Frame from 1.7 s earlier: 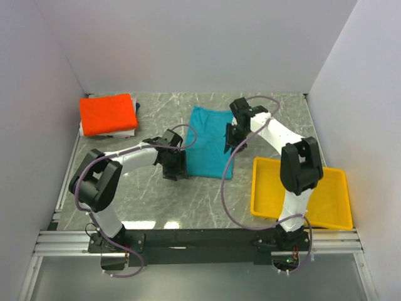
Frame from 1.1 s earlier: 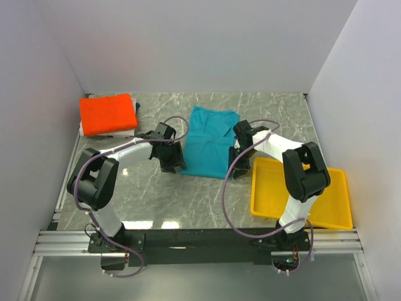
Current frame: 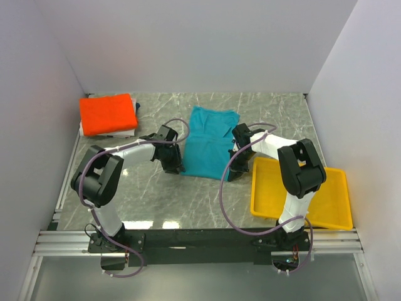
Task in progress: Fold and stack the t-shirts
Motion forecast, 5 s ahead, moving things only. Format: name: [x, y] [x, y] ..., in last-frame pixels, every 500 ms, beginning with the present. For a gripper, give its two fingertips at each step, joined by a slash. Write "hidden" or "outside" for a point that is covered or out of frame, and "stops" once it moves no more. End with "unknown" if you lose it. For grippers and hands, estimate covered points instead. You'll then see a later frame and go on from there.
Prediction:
teal t-shirt: [210, 144] [210, 144] [212, 150] [211, 165] [207, 182] [204, 187] [203, 182] [203, 180] [203, 179] stops
robot's left gripper: [178, 173]/[185, 171] [182, 173]/[184, 172] [186, 176]/[186, 176] [180, 199]/[180, 199] [176, 212]/[176, 212] [177, 204]/[177, 204] [172, 184]/[172, 184] [174, 169]/[174, 169] [176, 164]/[176, 164] [168, 160]/[181, 155] [165, 164]/[179, 157]
robot's right gripper: [229, 180]/[229, 180] [229, 180]/[229, 180] [230, 184]/[230, 184] [233, 202]/[233, 202] [237, 213]/[237, 213] [235, 207]/[235, 207] [233, 186]/[233, 186] [234, 173]/[234, 173] [232, 169]/[232, 169] [228, 161]/[235, 162] [224, 158]/[238, 159]

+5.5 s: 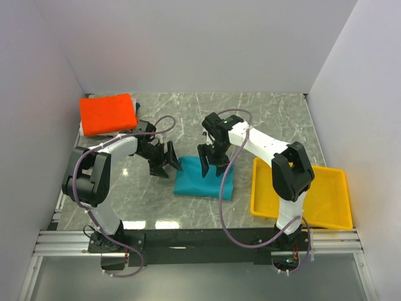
teal t-shirt: [204, 177] [203, 181] [202, 182] [202, 182] [203, 182] [192, 172] [173, 151] [146, 116] [129, 105] [110, 93] [107, 103]
robot's left gripper: [168, 176]/[181, 169] [169, 181]/[182, 174] [176, 182]/[189, 175] [176, 183]/[187, 178] [185, 182]/[185, 182] [176, 162]/[176, 162] [159, 141]/[159, 141] [139, 105]/[139, 105] [121, 97]/[121, 97] [102, 86]/[102, 86] [98, 96]/[98, 96]
robot's right gripper: [204, 177]/[216, 176] [200, 192]/[212, 190] [199, 194]/[211, 192] [199, 194]/[212, 193] [199, 195]/[212, 193] [206, 185]/[220, 183] [218, 176]/[232, 175] stops

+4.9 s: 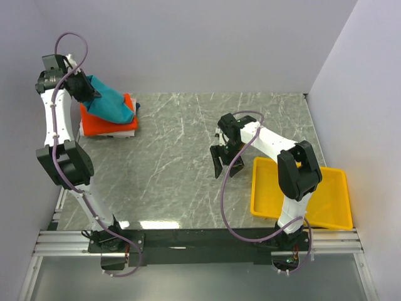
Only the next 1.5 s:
teal t-shirt: [108, 102] [103, 110] [102, 115] [98, 115]
robot's left gripper: [100, 95]/[100, 95] [89, 108]/[94, 105] [76, 118]/[94, 106] [108, 129]/[127, 116]
robot's right gripper: [217, 177]/[230, 176] [217, 177]/[230, 176] [218, 173]/[232, 172] [223, 168]/[238, 167]

